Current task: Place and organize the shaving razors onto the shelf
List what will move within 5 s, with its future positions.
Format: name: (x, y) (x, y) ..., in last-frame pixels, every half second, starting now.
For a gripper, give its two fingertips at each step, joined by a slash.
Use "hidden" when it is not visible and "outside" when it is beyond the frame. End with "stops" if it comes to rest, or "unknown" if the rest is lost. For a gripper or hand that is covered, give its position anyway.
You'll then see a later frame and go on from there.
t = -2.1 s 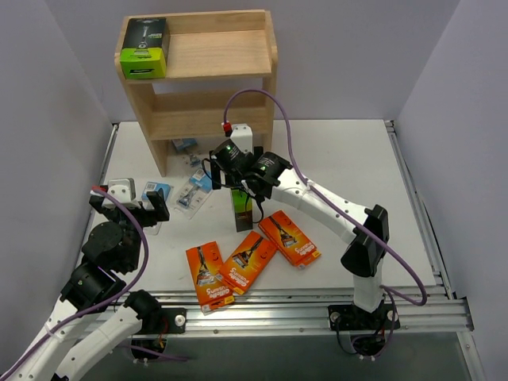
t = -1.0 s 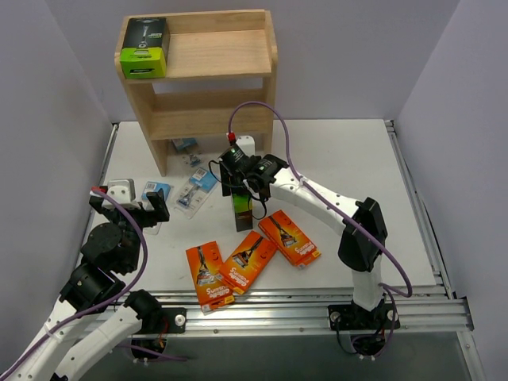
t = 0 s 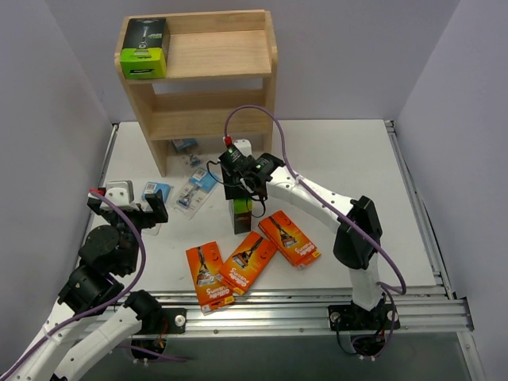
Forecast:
black and green razor box: (240, 209) (246, 127) (240, 86) (235, 65) (224, 59) (223, 60) (221, 60) (220, 61) (215, 55) (211, 53) (213, 57)
right gripper: (229, 198)/(254, 197) (249, 120)/(260, 135) (252, 79)/(260, 97) (247, 62)/(249, 80) (232, 60)/(231, 78) (227, 59)/(229, 79) (221, 58)/(227, 81) (216, 57)/(225, 82) (213, 47)/(225, 77) (210, 45)/(223, 76) (210, 58)/(225, 81)

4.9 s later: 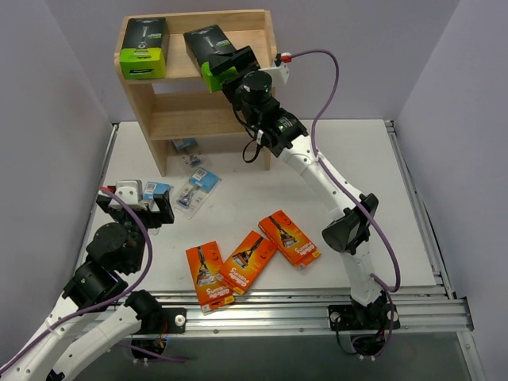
black and green razor box: (213, 57) (214, 58) (215, 58) (215, 58) (215, 58) (215, 58) (216, 57) (215, 51) (209, 48) stops
left gripper: (108, 189)/(167, 192) (110, 188)/(167, 191) (113, 187)/(169, 191) (123, 143)/(183, 146) (132, 98)/(197, 100) (179, 62)/(240, 69) (202, 66)/(246, 74) (197, 65)/(238, 71) (176, 61)/(218, 63) (143, 70)/(199, 72) (154, 43)/(214, 52)
right gripper: (210, 57)/(225, 81) (210, 63)/(225, 83) (214, 62)/(234, 87) (231, 121)/(248, 139) (248, 180)/(262, 192) (261, 221)/(272, 229) (263, 234)/(274, 237) (261, 235)/(273, 238) stops

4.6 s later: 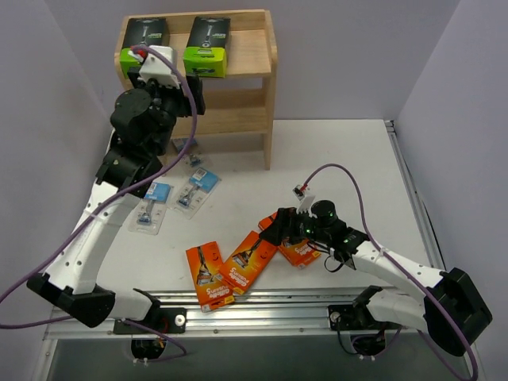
black and green razor box: (207, 47) (207, 47) (207, 47) (207, 47) (205, 46) (200, 46) (192, 46) (183, 46) stops
left gripper: (133, 73)/(194, 76) (161, 32)/(222, 44) (178, 15)/(235, 30) (180, 17)/(235, 32) (189, 21)/(238, 35) (194, 26)/(240, 38) (188, 27)/(234, 37) (179, 27)/(225, 36) (174, 25)/(223, 35) (169, 25)/(222, 35) (167, 25)/(221, 36)

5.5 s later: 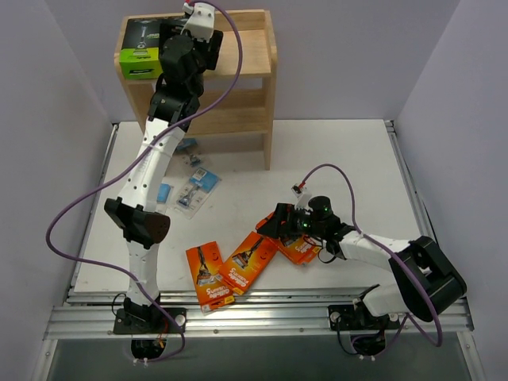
orange razor pack: (247, 262) (247, 262) (247, 262) (247, 263) (247, 263) (247, 263) (247, 263) (246, 261) (242, 257) (224, 249) (228, 236)
left gripper: (165, 23)/(219, 33) (166, 24)/(225, 36) (114, 40)/(187, 48) (107, 134)/(170, 137) (105, 186)/(161, 184) (100, 185)/(156, 185) (100, 185)/(156, 185) (100, 185)/(156, 185) (100, 185)/(156, 185) (102, 184)/(158, 185) (125, 185)/(177, 191)
right gripper: (257, 231)/(268, 235) (257, 231)/(268, 235) (259, 232)/(269, 236) (252, 243)/(264, 247) (240, 250)/(251, 257) (216, 274)/(230, 292) (218, 278)/(232, 295) (218, 279)/(230, 293) (220, 277)/(227, 286) (226, 256)/(231, 264) (242, 238)/(248, 246)

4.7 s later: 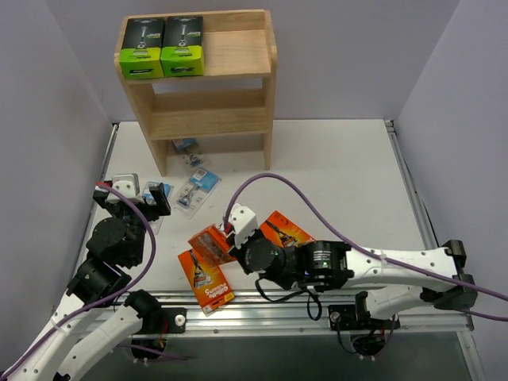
orange razor pack: (216, 245) (234, 231) (227, 243) (223, 253) (220, 260) (219, 261) (220, 261) (215, 256) (200, 235) (189, 208) (198, 197)
left gripper: (103, 183)/(159, 185) (136, 186)/(186, 194) (168, 199)/(198, 224) (201, 214)/(215, 250) (215, 223)/(221, 262) (222, 234)/(225, 270) (222, 250)/(226, 268) (217, 248)/(221, 260) (201, 229)/(206, 240) (190, 207)/(197, 212) (201, 207)/(209, 202)
right gripper: (229, 247)/(233, 254) (249, 234)/(255, 242) (240, 241)/(246, 248) (235, 247)/(241, 254) (233, 254)/(239, 259) (233, 256)/(239, 261) (233, 257)/(240, 263) (238, 246)/(237, 260) (242, 222)/(239, 247) (234, 196)/(251, 211) (233, 180)/(253, 193)

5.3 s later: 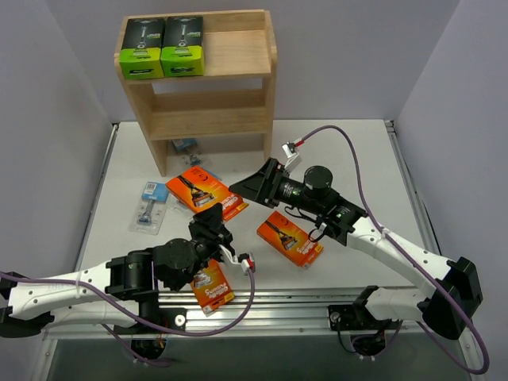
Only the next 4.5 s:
orange razor pack: (206, 194) (222, 193) (231, 196) (235, 198) (240, 200) (243, 201) (244, 201) (246, 201) (247, 201) (245, 197)
left gripper: (213, 208)/(220, 203) (230, 210)/(236, 205) (237, 214)/(242, 209) (241, 218)/(246, 213) (243, 219)/(248, 214) (241, 218)/(246, 213) (241, 218)/(245, 213) (242, 220)/(247, 215) (243, 221)/(248, 215) (240, 225)/(238, 209)
right gripper: (229, 188)/(248, 199) (233, 179)/(249, 192) (235, 179)/(249, 190) (237, 180)/(250, 190) (244, 181)/(256, 192) (252, 182)/(262, 193) (254, 184)/(262, 194) (251, 188)/(259, 195) (249, 190)/(255, 195) (248, 185)/(254, 190)

